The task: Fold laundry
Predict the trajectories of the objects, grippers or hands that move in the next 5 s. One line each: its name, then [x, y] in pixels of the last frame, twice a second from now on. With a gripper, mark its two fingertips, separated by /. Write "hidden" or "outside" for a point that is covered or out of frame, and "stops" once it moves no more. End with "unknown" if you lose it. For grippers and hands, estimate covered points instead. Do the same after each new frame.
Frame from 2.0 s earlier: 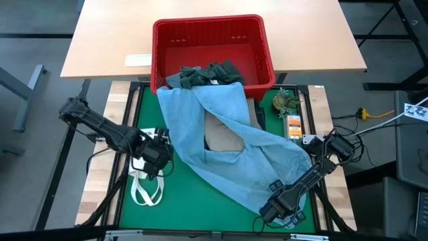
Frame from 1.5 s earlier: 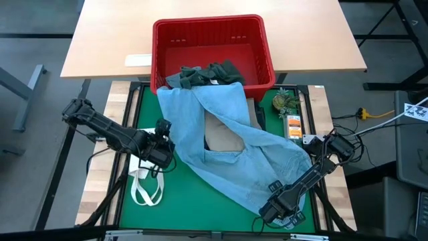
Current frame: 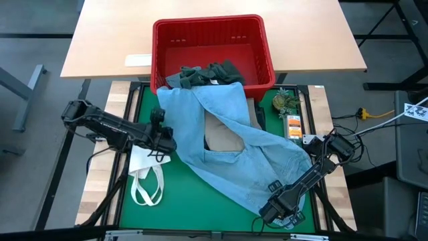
light blue jeans: [235, 149] [235, 149] [235, 149] [235, 150] [234, 150] [234, 152] [233, 162] [233, 170] [233, 173] stops
left gripper: [161, 120]/[170, 129] [160, 126]/[168, 133] [164, 129]/[168, 132] [166, 128]/[170, 131] [169, 128]/[172, 130] [167, 132]/[169, 134] [148, 154]/[151, 155] [148, 172]/[151, 173] [144, 183]/[147, 185] [142, 184]/[146, 183] [140, 181]/[147, 179]
right gripper: [274, 208]/[276, 210] [274, 208]/[276, 210] [274, 208]/[276, 210] [274, 208]/[276, 210] [274, 208]/[276, 210] [274, 208]/[276, 210] [274, 208]/[277, 211] [280, 214]/[287, 219] [282, 217]/[290, 223] [265, 201]/[273, 208] [242, 182]/[250, 190]

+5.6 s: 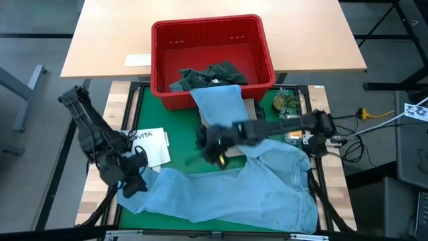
left gripper: [138, 179]/[147, 174] [136, 186]/[145, 181] [134, 194]/[143, 188] [132, 200]/[141, 194] [131, 202]/[141, 196] [126, 201]/[136, 197] [125, 202]/[134, 198] [130, 203]/[137, 199] [135, 202]/[138, 199] [138, 197]/[140, 196] [142, 190]/[144, 190]
right gripper: [215, 159]/[223, 168] [215, 155]/[224, 163] [216, 151]/[225, 158] [217, 149]/[225, 154] stops

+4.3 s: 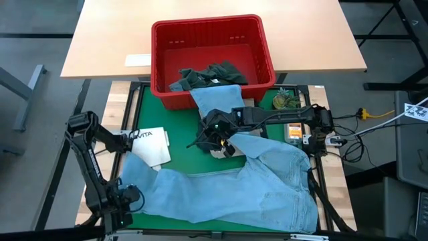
light blue jeans: [235, 174] [235, 173] [236, 173] [238, 172] [245, 171] [251, 169] [254, 169] stops
left gripper: [136, 200]/[138, 199] [141, 191]/[143, 191] [142, 189]/[144, 188] [150, 186]/[152, 185] [175, 181]/[176, 179] [206, 180]/[207, 178] [225, 185]/[226, 181] [233, 193]/[235, 185] [215, 178]/[217, 169] [207, 178]/[208, 169] [202, 179]/[203, 170]
right gripper: [217, 149]/[225, 154] [217, 149]/[225, 154] [217, 149]/[225, 154] [218, 149]/[226, 154] [223, 159]/[232, 165] [230, 169]/[237, 178] [235, 174]/[242, 183] [241, 175]/[247, 184] [237, 170]/[243, 179] [228, 149]/[232, 158] [224, 141]/[227, 150]

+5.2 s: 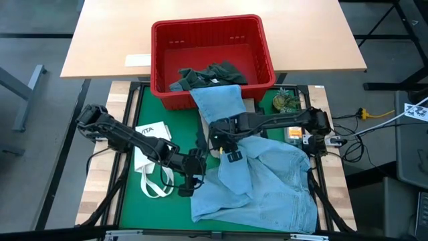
light blue jeans: [255, 169] [255, 169] [255, 169] [255, 170] [255, 170] [255, 170] [253, 170] [249, 170] [244, 171] [241, 171] [241, 171]
left gripper: [201, 179]/[203, 171] [201, 179]/[203, 171] [201, 178]/[203, 170] [201, 177]/[202, 170] [199, 175]/[201, 171] [197, 175]/[199, 172] [193, 176]/[195, 174] [186, 177]/[187, 175] [178, 175]/[179, 172] [174, 174]/[176, 170] [178, 183]/[180, 175]
right gripper: [223, 141]/[226, 151] [225, 145]/[226, 148] [229, 147]/[230, 150] [235, 153]/[237, 156] [245, 165]/[247, 168] [251, 172]/[253, 175] [251, 172]/[253, 175] [250, 171]/[254, 177] [248, 170]/[254, 179] stops

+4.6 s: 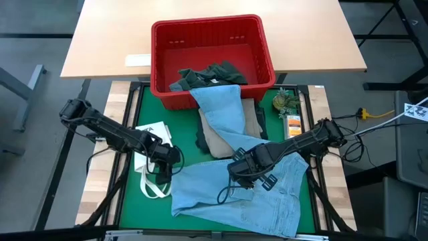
left gripper: [173, 174]/[175, 170] [179, 185]/[181, 177] [187, 196]/[189, 187] [195, 206]/[198, 197] [194, 205]/[197, 197] [190, 201]/[191, 198] [183, 199]/[184, 197] [171, 198]/[172, 195] [159, 197]/[160, 194] [152, 199]/[153, 193] [151, 203]/[152, 194]
right gripper: [246, 170]/[253, 179] [246, 170]/[253, 179] [246, 170]/[253, 179] [246, 170]/[253, 179] [246, 170]/[253, 179] [244, 170]/[251, 179] [239, 169]/[246, 179] [230, 172]/[237, 181] [221, 174]/[228, 184] [216, 175]/[223, 185] [214, 176]/[221, 186]

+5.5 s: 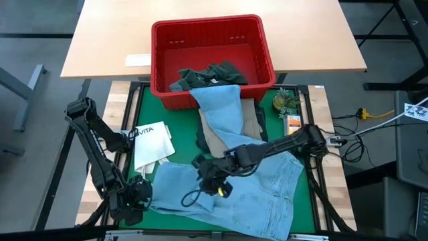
left gripper: [149, 204]/[151, 195] [150, 205]/[152, 195] [151, 205]/[153, 195] [154, 206]/[154, 196] [163, 212]/[164, 203] [163, 211]/[165, 202] [156, 203]/[158, 197] [152, 198]/[154, 195] [150, 198]/[151, 195] stops
right gripper: [204, 180]/[211, 190] [201, 185]/[207, 195] [201, 190]/[206, 198] [204, 193]/[207, 198] [211, 198]/[213, 201] [214, 200]/[216, 203] [215, 200]/[217, 203] [218, 202]/[220, 204] [224, 205]/[226, 208] [225, 204]/[230, 208] [226, 203]/[233, 209]

